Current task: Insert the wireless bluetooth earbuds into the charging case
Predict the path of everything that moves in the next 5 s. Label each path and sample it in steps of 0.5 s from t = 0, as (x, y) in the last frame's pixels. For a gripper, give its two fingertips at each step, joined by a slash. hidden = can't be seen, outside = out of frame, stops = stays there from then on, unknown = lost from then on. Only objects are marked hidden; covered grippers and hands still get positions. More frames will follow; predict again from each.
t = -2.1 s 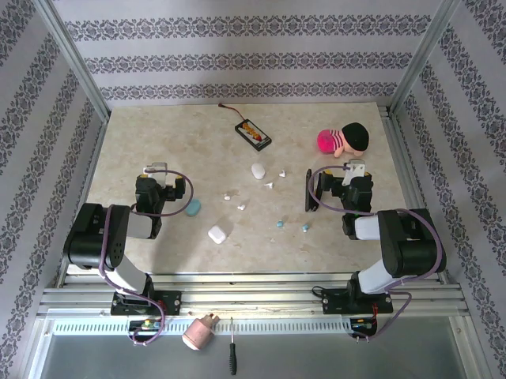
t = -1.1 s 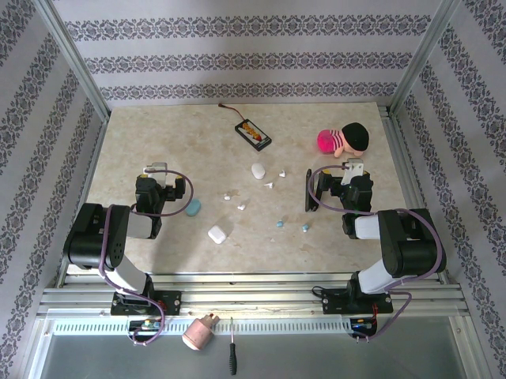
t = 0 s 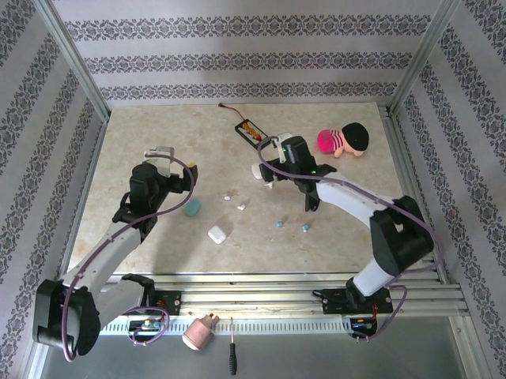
white oval charging case: (258, 171) (258, 171) hidden hidden hidden (251, 174) (247, 182) stops
robot's left gripper: (163, 161)/(191, 165) (165, 168)/(193, 172) (167, 169)/(195, 174) (168, 168)/(196, 172) (171, 161)/(198, 167) (212, 160)/(230, 178) (234, 178)/(239, 197) (242, 182)/(243, 197) stops
robot's right gripper: (267, 165)/(292, 157) (254, 168)/(269, 161) (255, 176)/(268, 170) (255, 177)/(264, 172) (256, 178)/(263, 174) (252, 178)/(257, 173) (251, 197)/(253, 191) (246, 195)/(246, 189) (247, 199)/(247, 193) (247, 200)/(247, 188) (250, 196)/(251, 182)

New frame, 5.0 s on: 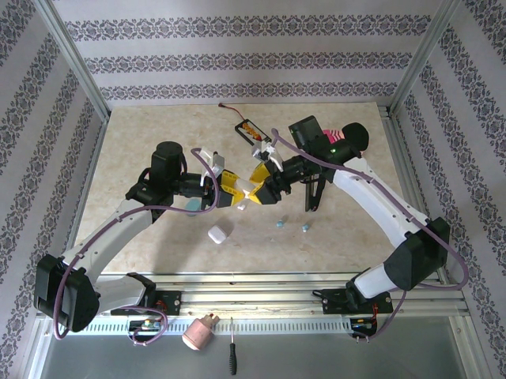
white oval charging case: (245, 186) (245, 184) (246, 182) (247, 179) (249, 177) stops
robot's left gripper: (243, 186)/(243, 194) (242, 184)/(243, 193) (243, 185)/(243, 194) (243, 182)/(244, 191) (244, 180)/(245, 189) (245, 175)/(246, 191) stops
robot's right gripper: (250, 196)/(251, 182) (252, 189)/(254, 176) (254, 177)/(259, 165) (253, 178)/(254, 173) (254, 175)/(255, 174) (255, 174)/(255, 173) (256, 172)/(256, 172) (255, 172)/(255, 172) (254, 172)/(254, 171) (254, 173)/(255, 170) (254, 175)/(257, 168)

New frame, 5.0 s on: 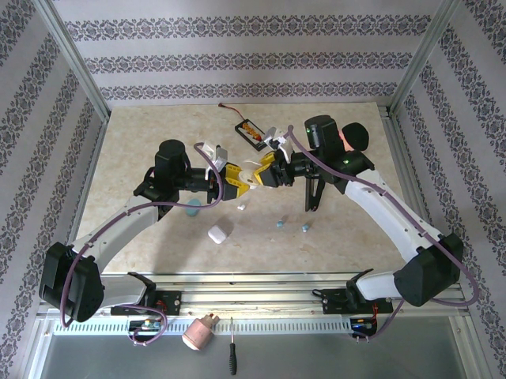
white oval charging case: (250, 174) (251, 171) (249, 163) (246, 160) (238, 156) (236, 156) (226, 152) (222, 150) (219, 149) stops
robot's left gripper: (247, 178)/(248, 186) (247, 175)/(248, 184) (246, 166)/(248, 175) (243, 164)/(246, 172) (236, 159)/(239, 168) (233, 160)/(236, 169) (227, 158)/(230, 166) (214, 152)/(218, 159) stops
robot's right gripper: (254, 175)/(257, 168) (264, 173)/(271, 160) (292, 162)/(302, 153) (302, 162)/(316, 164) (285, 173)/(298, 176) (283, 171)/(291, 174) (276, 172)/(284, 174) (246, 197)/(254, 199) (239, 206)/(247, 209) (237, 206)/(243, 209) (236, 204)/(240, 206)

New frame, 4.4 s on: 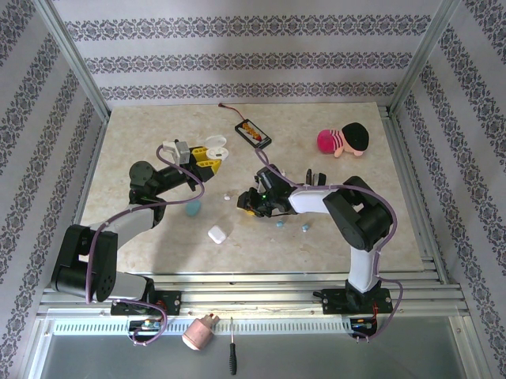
small white earbud: hidden hidden (236, 205) (236, 205) (236, 205) (236, 205) (236, 205) (236, 207) (236, 209) (237, 210) (248, 212)
robot's right gripper: (238, 206)/(244, 209) (236, 204)/(241, 206) (238, 204)/(241, 206) (244, 201)/(250, 202) (255, 182)/(264, 184) (266, 173)/(276, 174) (229, 191)/(238, 190) (227, 204)/(235, 203) (231, 209)/(236, 208) (234, 210)/(237, 210) (253, 211)/(256, 211)

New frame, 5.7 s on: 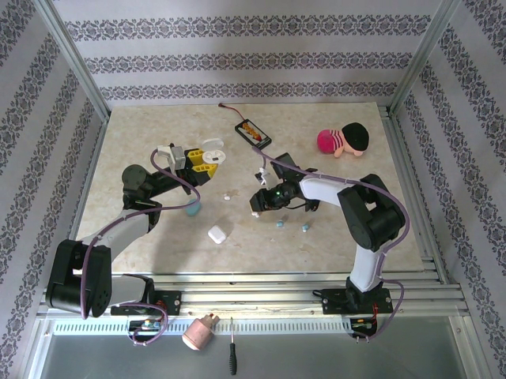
small white earbud: (255, 214) (255, 214) (255, 218) hidden hidden hidden hidden hidden (221, 165) stops
robot's right gripper: (251, 208)/(258, 208) (247, 211)/(254, 209) (251, 216)/(255, 215) (254, 213)/(257, 212) (267, 197)/(270, 197) (278, 194)/(280, 195) (261, 174)/(264, 174) (234, 162)/(236, 160) (223, 164)/(224, 162) (224, 159)/(226, 158) (225, 160)/(226, 158)

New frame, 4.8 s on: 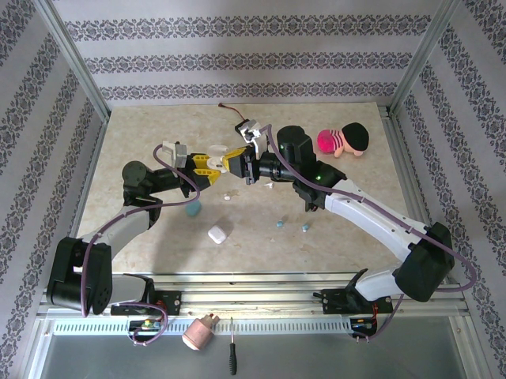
white oval charging case: (217, 157) (217, 157) (217, 156) (216, 155) (215, 154) (214, 152) (211, 150) (209, 148) stops
small white earbud: (221, 165) (221, 164) (222, 163) (222, 162) (221, 161) (219, 159) (217, 156) (214, 154) stops
robot's left gripper: (217, 162)/(218, 171) (217, 161)/(218, 169) (216, 161)/(218, 169) (215, 160)/(217, 168) (214, 158)/(216, 167) (212, 157)/(215, 166) (210, 156)/(213, 164) (207, 153)/(210, 162) stops
robot's right gripper: (225, 160)/(226, 158) (224, 160)/(226, 158) (223, 163)/(229, 158) (253, 166)/(265, 158) (260, 180)/(273, 180) (225, 186)/(235, 184) (221, 193)/(230, 189) (222, 196)/(230, 192) (230, 197)/(236, 194) (246, 199)/(251, 196) (251, 213)/(258, 209)

